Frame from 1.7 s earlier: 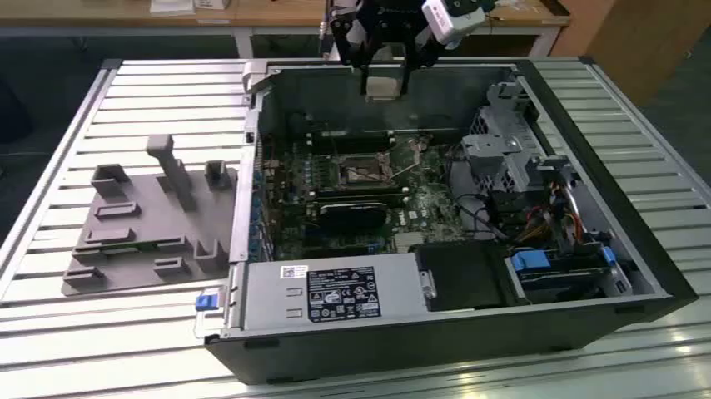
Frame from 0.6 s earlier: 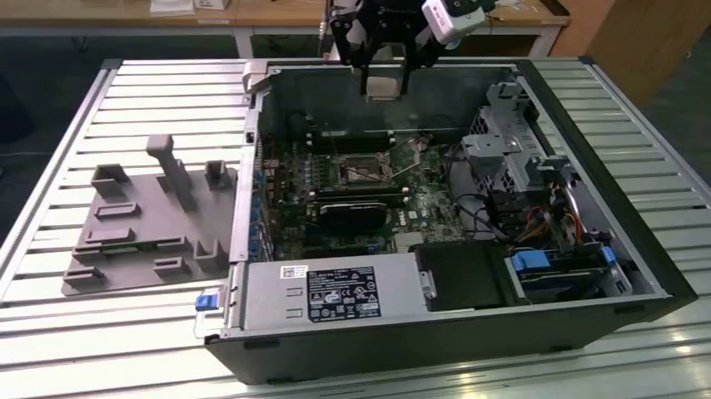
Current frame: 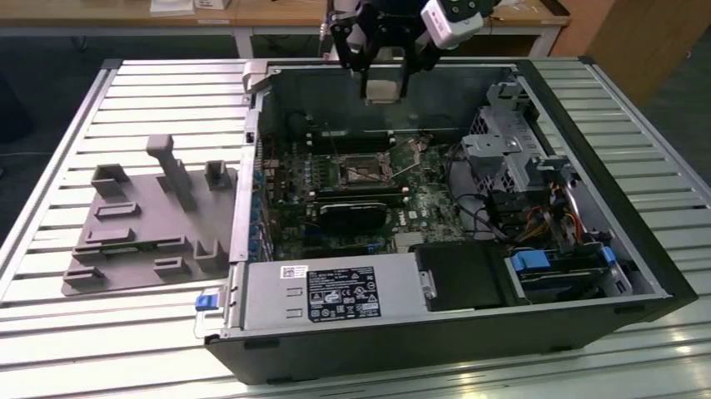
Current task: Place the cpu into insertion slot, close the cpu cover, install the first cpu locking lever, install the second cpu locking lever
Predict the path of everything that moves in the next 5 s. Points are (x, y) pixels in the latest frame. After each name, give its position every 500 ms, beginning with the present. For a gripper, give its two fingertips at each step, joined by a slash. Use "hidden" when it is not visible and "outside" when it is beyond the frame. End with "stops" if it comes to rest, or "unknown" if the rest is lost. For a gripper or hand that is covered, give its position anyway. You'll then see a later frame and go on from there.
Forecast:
silver CPU chip: (382, 91) (381, 97) (380, 103) (379, 107) (378, 112) (377, 117) (376, 122) (375, 127) (374, 131) (373, 135) (373, 139)
gripper: (397, 102)/(365, 102) (396, 108)/(364, 108) (395, 112)/(364, 113) (394, 117)/(363, 118) (392, 122)/(362, 122) (391, 127)/(361, 127) (390, 130)/(360, 131) (389, 134)/(360, 135) (388, 137)/(359, 138) (387, 141)/(359, 142) (387, 145)/(359, 145)

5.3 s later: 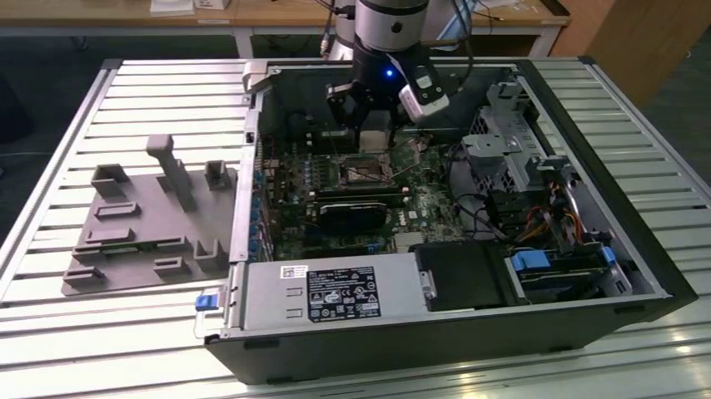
gripper: (386, 147)/(359, 148) (386, 150)/(358, 151) (384, 152)/(357, 153) (384, 152)/(357, 153) (384, 153)/(357, 152) (385, 155)/(358, 152) (386, 156)/(359, 152) (386, 158)/(360, 152) stops

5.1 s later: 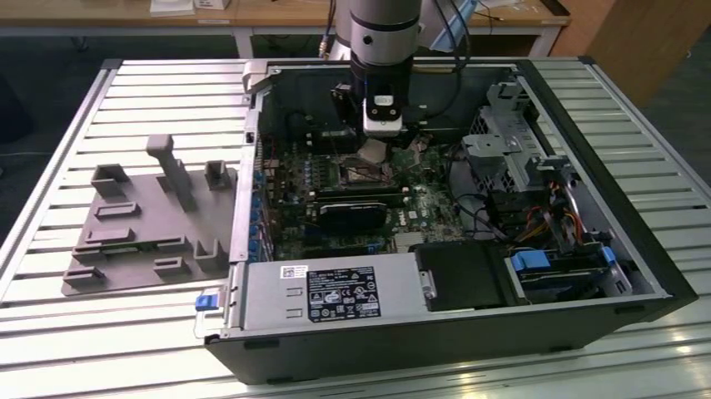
gripper: (387, 162)/(363, 152) (387, 164)/(364, 152) (387, 166)/(366, 152) (386, 167)/(367, 152) (386, 169)/(368, 153) (385, 170)/(369, 153) (384, 172)/(371, 154) (383, 173)/(372, 154) (382, 175)/(373, 155) stops

